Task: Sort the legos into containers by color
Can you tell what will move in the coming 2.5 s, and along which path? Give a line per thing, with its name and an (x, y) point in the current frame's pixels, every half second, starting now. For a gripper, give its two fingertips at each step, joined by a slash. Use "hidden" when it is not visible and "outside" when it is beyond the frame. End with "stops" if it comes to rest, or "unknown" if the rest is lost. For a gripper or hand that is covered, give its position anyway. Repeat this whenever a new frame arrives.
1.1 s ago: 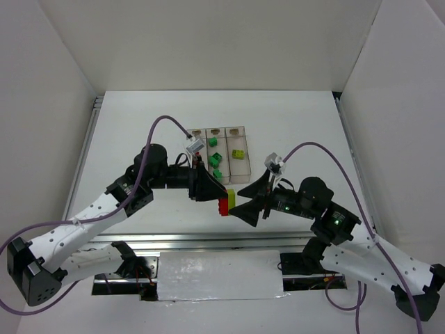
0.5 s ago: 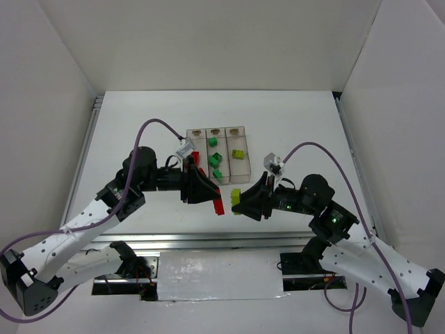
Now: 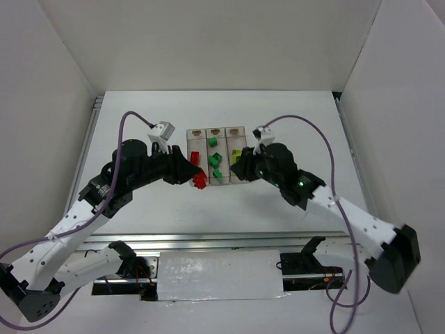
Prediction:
red lego brick: (199, 180) (189, 160) (197, 144) (196, 149) stops
robot's left gripper: (193, 167)/(201, 169) (182, 150)/(191, 149) (192, 135)/(201, 133) (184, 141)/(206, 135) (120, 153)/(147, 143) (88, 183)/(116, 171)
robot's right gripper: (232, 166)/(240, 164) (229, 150)/(250, 149) (235, 150)/(259, 150) (249, 148)/(273, 149) (294, 160)/(319, 164) (322, 177)/(346, 181)

